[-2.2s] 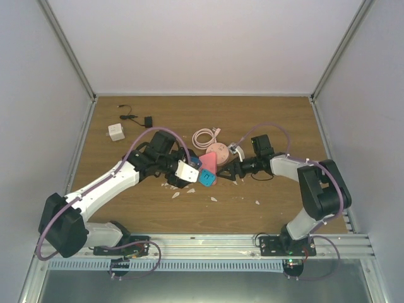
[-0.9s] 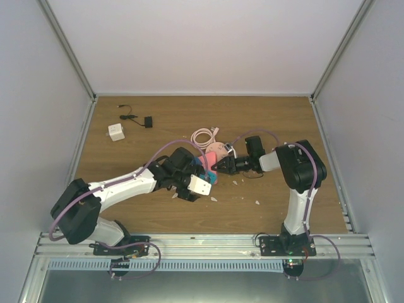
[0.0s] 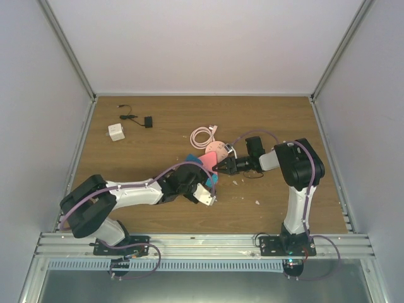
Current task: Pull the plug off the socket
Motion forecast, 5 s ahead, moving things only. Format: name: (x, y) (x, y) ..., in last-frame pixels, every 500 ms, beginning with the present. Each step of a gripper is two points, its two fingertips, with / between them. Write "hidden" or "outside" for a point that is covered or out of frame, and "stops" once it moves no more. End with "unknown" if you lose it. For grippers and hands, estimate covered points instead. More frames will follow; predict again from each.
light blue plug adapter: (210, 178) (210, 178) (211, 178) (211, 177) (212, 175) (213, 172) (213, 169) hidden (203, 161) (197, 152) (196, 156)
robot's left gripper: (212, 173)/(203, 192) (213, 168)/(206, 186) (212, 172)/(207, 184) (216, 166)/(213, 178) (213, 172)/(211, 178) (213, 173)/(212, 177) (217, 166)/(216, 170) (213, 167)/(212, 172) (201, 159)/(200, 163) (193, 146)/(193, 150) (195, 154)/(195, 158)
robot's right gripper: (213, 169)/(215, 170) (213, 169)/(215, 170) (214, 169)/(215, 170) (214, 169)/(215, 170) (214, 169)/(215, 170) (214, 169)/(215, 170) (214, 169)/(215, 170) (213, 168)/(216, 169) (214, 170)/(218, 169) (219, 168)/(221, 160) (219, 160)/(219, 142)

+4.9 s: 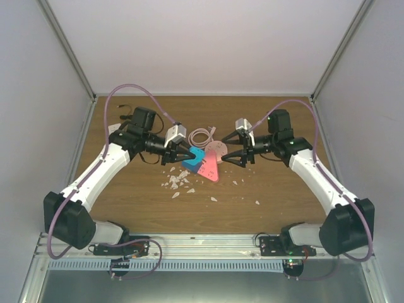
light blue plug adapter: (196, 155) (196, 161) (197, 162) (198, 162) (198, 160) (192, 147) (191, 144) (193, 145) (196, 149) (199, 151) (199, 151)
robot's left gripper: (195, 153)/(195, 156) (197, 159)/(197, 163) (196, 158)/(196, 164) (194, 156)/(194, 165) (194, 159)/(194, 162) (184, 143)/(184, 146) (185, 143)/(185, 146) (187, 145)/(188, 147) (190, 148)/(190, 151) (192, 150)/(193, 153) (193, 150)/(193, 153)
robot's right gripper: (222, 159)/(222, 142) (201, 168)/(201, 153) (199, 163)/(199, 159) (202, 163)/(203, 159) (203, 167)/(204, 154) (211, 162)/(212, 145) (206, 164)/(204, 151) stops

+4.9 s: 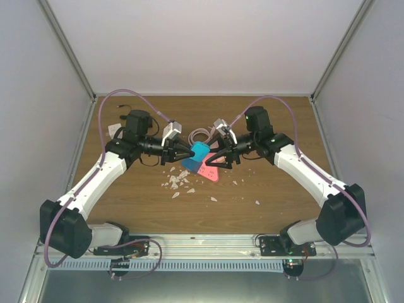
light blue plug adapter: (199, 151) (195, 147) (173, 137) (151, 141) (146, 142) (145, 143) (144, 144) hidden hidden hidden hidden
robot's left gripper: (193, 150)/(193, 153) (190, 147)/(191, 150) (168, 137)/(169, 138) (144, 143)/(146, 143) (141, 143)/(143, 143) (138, 143)/(145, 142) (133, 139)/(143, 139) (147, 136)/(157, 141) (164, 143)/(175, 154) (175, 147)/(186, 161) (183, 153)/(195, 168)
robot's right gripper: (206, 164)/(202, 151) (211, 155)/(209, 139) (216, 155)/(220, 136) (218, 163)/(224, 145) (218, 164)/(224, 145) (218, 164)/(224, 145) (217, 165)/(223, 146) (215, 169)/(224, 154) (213, 175)/(220, 167) (211, 175)/(216, 172) (210, 173)/(214, 172)

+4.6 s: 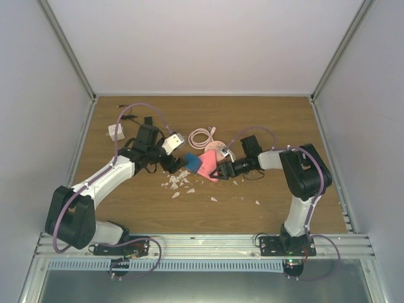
coiled pale pink cable: (201, 138) (201, 138) (203, 137) (208, 135) stops
robot's left gripper: (177, 148)/(188, 163) (183, 155)/(196, 168) (188, 155)/(199, 165) (192, 153)/(202, 163) (191, 158)/(201, 167) stops

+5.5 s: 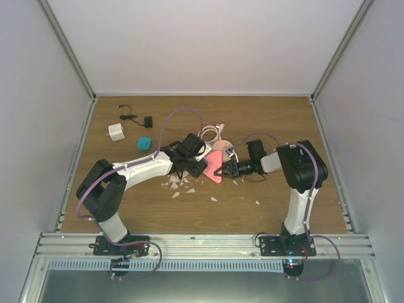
dark blue cube plug: (199, 164) (201, 166) (205, 164) (189, 152) (162, 145) (128, 151) (120, 154) (119, 153) (115, 150) (111, 150) (107, 151)
robot's left gripper: (194, 158)/(204, 168) (195, 158)/(206, 168) (201, 159)/(211, 169) (184, 148)/(195, 156) (156, 142)/(166, 146) (121, 150)/(131, 150) (116, 156)/(125, 155) (116, 156)/(125, 155) (107, 157)/(118, 154) (100, 159)/(115, 154) (95, 151)/(111, 148)
robot's right gripper: (215, 174)/(217, 174) (216, 173)/(218, 174) (217, 171)/(218, 172) (217, 171)/(218, 172) (217, 168)/(220, 170) (217, 162)/(222, 164) stops

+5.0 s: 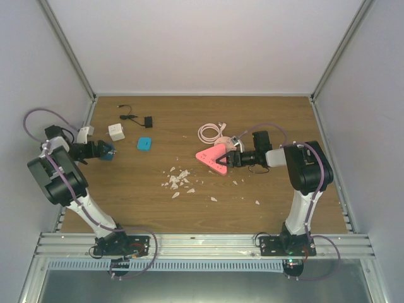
pink triangular power socket: (214, 158) (214, 158) (214, 158) (214, 158) (214, 158) (214, 158) (208, 160) (207, 163) (208, 164) (208, 166) (208, 169)
round pale pink socket: (225, 146) (225, 146) (225, 146) (225, 146) (225, 146) (225, 146) (217, 148) (212, 149) (211, 150) stops
coiled pale pink cable: (211, 133) (211, 133) (211, 133) (211, 133) (211, 133) (211, 133) (204, 134) (195, 138) (192, 139) (189, 141) (187, 143)
robot's left gripper: (95, 151)/(110, 148) (89, 131)/(109, 134) (128, 116)/(146, 129) (167, 124)/(178, 140) (192, 137)/(200, 150) (197, 142)/(204, 152) (199, 149)/(204, 157) (198, 157)/(203, 163) (199, 160)/(203, 165) (201, 165)/(202, 167) (200, 167)/(202, 169)
robot's right gripper: (217, 162)/(223, 162) (217, 163)/(223, 162) (223, 163)/(230, 162) (233, 164)/(240, 163) (235, 147)/(244, 146) (231, 146)/(239, 144) (223, 149)/(228, 146) (216, 150)/(221, 146) (215, 149)/(220, 145) (213, 151)/(218, 147) (213, 151)/(217, 148)

